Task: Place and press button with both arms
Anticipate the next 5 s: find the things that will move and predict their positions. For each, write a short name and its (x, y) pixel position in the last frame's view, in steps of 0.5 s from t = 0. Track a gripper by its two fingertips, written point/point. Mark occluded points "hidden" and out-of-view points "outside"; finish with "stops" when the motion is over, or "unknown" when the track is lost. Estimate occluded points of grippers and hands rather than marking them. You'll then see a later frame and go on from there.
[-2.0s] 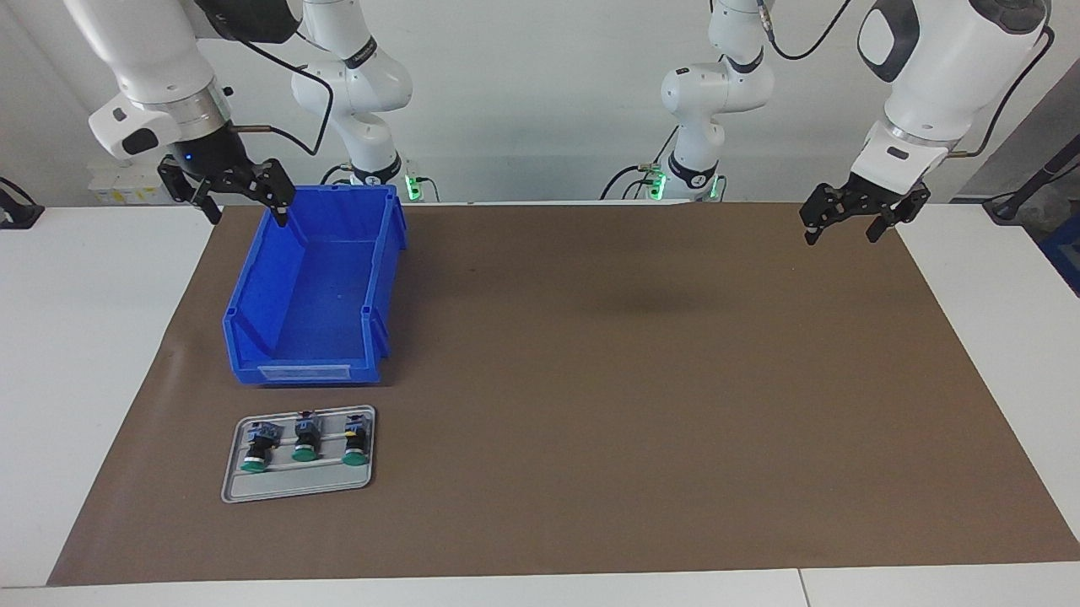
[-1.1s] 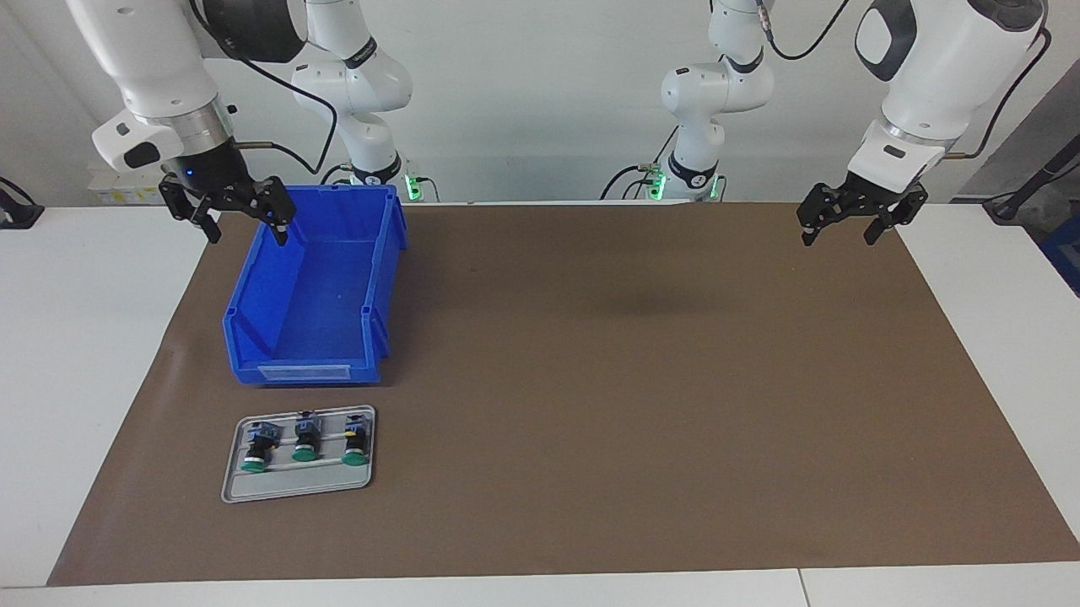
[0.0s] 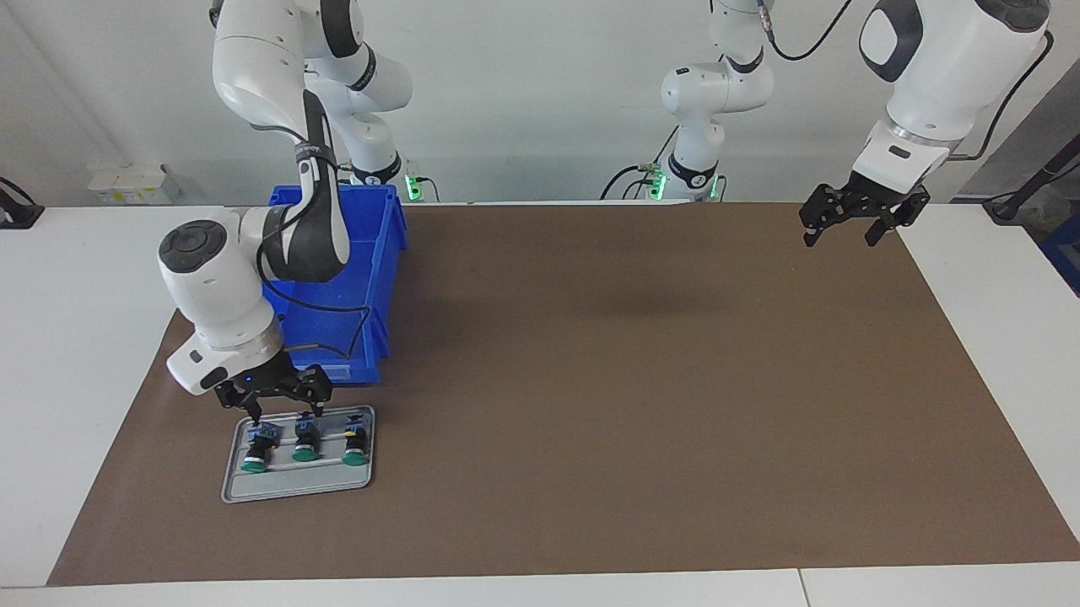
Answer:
green push button: (305, 438) (305, 438) (306, 439) (304, 439) (298, 437) (291, 435) (445, 398) (540, 369) (593, 354) (607, 351) (621, 350)
robot's right gripper: (261, 417)/(318, 413) (277, 426)/(322, 420) (286, 430)/(325, 423) (298, 432)/(316, 429) (284, 432)/(303, 432) (341, 406)/(354, 416) (472, 377)/(477, 391) (572, 344)/(574, 358) (628, 347)/(629, 359) (630, 341)/(631, 353) (625, 332)/(630, 356)

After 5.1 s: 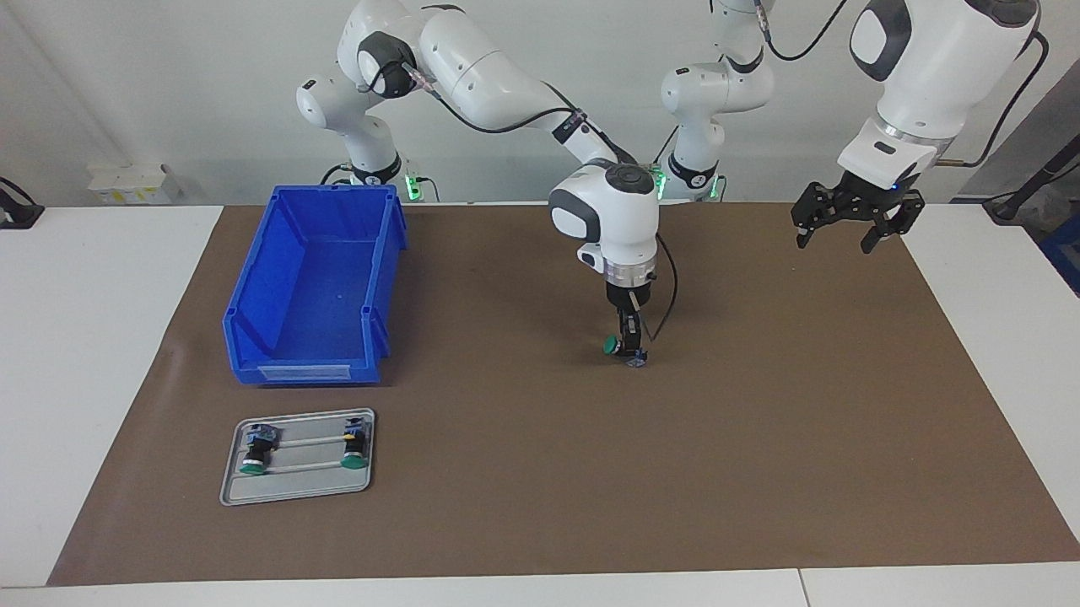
robot's left gripper: (800, 242)/(861, 252) (782, 254)/(840, 279) (710, 275)/(752, 311) (653, 311)/(679, 348) (630, 334)/(645, 370) (620, 331)/(627, 364) (610, 324)/(614, 355) (605, 331)/(609, 360) (604, 337)/(607, 362) (612, 354)/(612, 357) (627, 363)/(628, 366)
robot's right gripper: (624, 328)/(631, 357) (578, 325)/(591, 359) (434, 321)/(449, 359) (292, 304)/(318, 339) (237, 247)/(285, 267) (236, 215)/(296, 224) (235, 215)/(296, 220) (219, 208)/(282, 211) (209, 208)/(272, 212) stops

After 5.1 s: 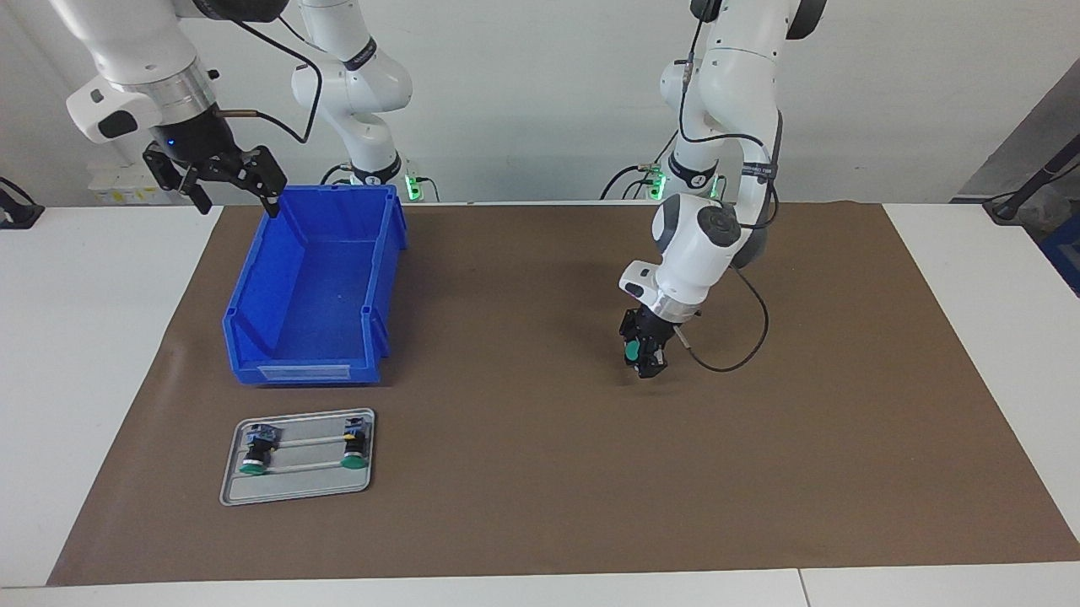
robot's left gripper: (624, 363)/(626, 366) (619, 364)/(621, 367) (623, 358)/(625, 362) (613, 345)/(617, 352) (677, 311)/(682, 317) (681, 310)/(688, 314) (658, 322)/(659, 322) (654, 348)/(654, 348) (650, 355)/(651, 355) (651, 357)/(652, 357) (659, 338)/(659, 338)

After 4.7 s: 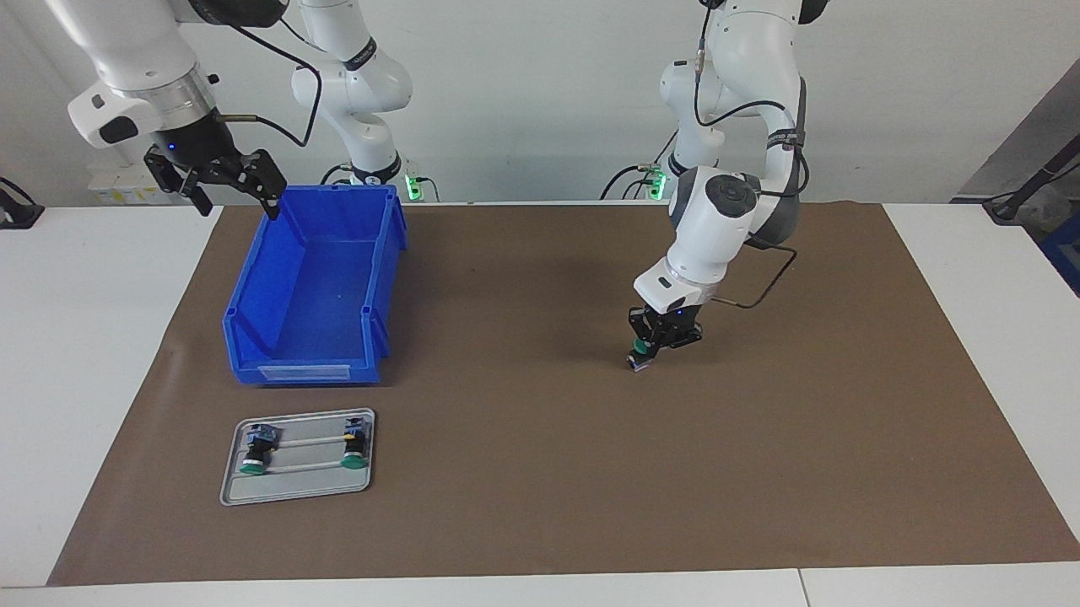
green push button: (640, 354) (641, 352) (641, 352) (641, 352) (641, 352) (641, 352) (641, 352) (641, 352) (641, 352) (576, 351) (509, 349)
robot's left gripper: (651, 353)/(652, 353) (685, 332)/(685, 332) (812, 292)/(812, 292) (833, 266)/(851, 268) (832, 264)/(896, 271) (838, 265)/(904, 272) (839, 266)/(905, 271) (846, 267)/(914, 270) (836, 272)/(901, 274) (831, 265)/(895, 267) (831, 265)/(895, 267)
robot's right gripper: (210, 210)/(273, 214) (225, 215)/(285, 220) (273, 232)/(333, 234) (386, 250)/(442, 254) (539, 296)/(587, 309) (604, 324)/(649, 339) (620, 341)/(664, 353) (625, 342)/(664, 352) (633, 351)/(652, 357) (609, 363)/(629, 368) (470, 340)/(494, 343)

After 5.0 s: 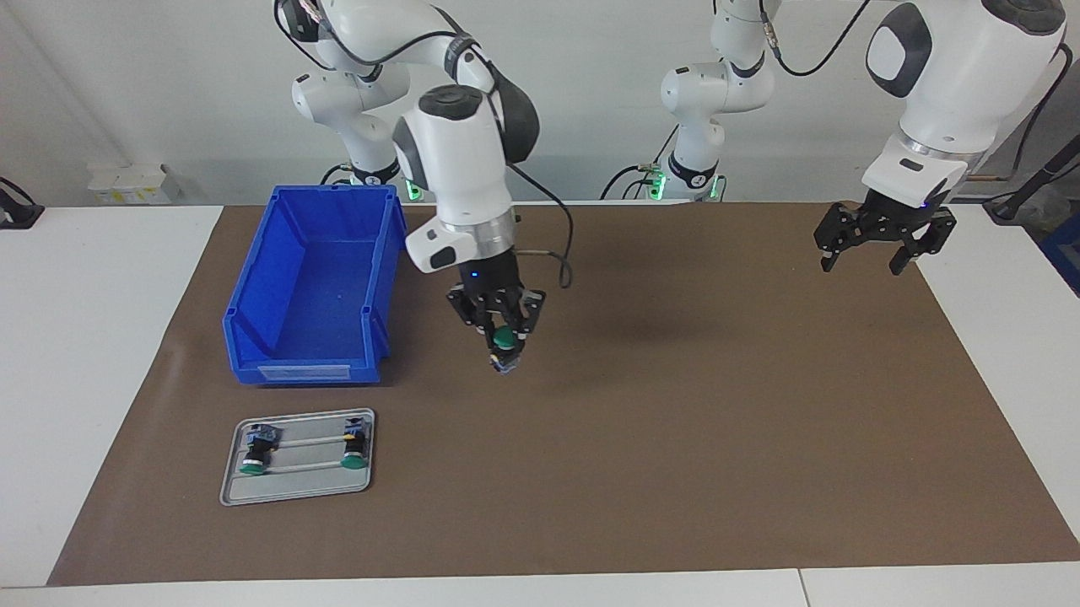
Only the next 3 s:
green push button: (505, 349) (408, 327) (321, 310) (315, 322) (307, 349) stops
robot's right gripper: (462, 338)/(485, 341) (328, 299)/(352, 296) (314, 307)/(335, 301) (310, 318)/(330, 312) (297, 319)/(340, 307) (266, 313)/(317, 305) (235, 267)/(295, 271)

